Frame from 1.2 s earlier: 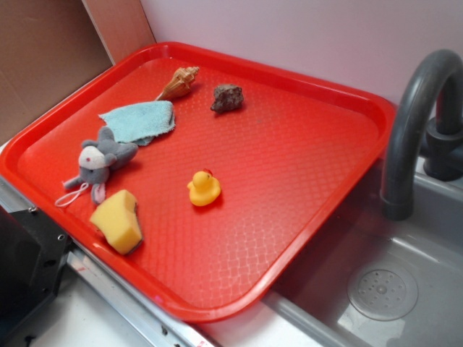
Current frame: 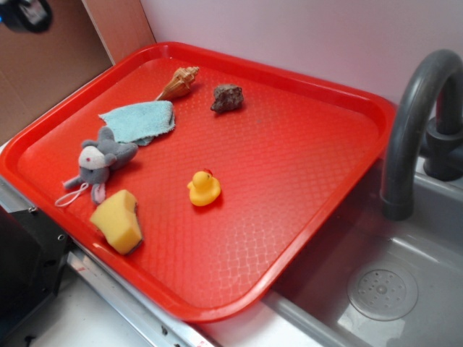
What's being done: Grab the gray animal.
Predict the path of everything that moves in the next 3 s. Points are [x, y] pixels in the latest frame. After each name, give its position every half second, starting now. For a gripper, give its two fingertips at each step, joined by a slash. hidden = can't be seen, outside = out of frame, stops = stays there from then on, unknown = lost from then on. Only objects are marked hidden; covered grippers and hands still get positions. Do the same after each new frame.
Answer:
gray plush mouse: [101, 160] [101, 160] [101, 159] [101, 158] [98, 153] [92, 127] [87, 70]
robot's right gripper: [4, 24]/[45, 28] [69, 86]/[109, 95] [95, 127]/[133, 141] [99, 146]/[136, 164] [108, 151]/[137, 165] [104, 112]/[128, 117] [96, 31]/[117, 32]

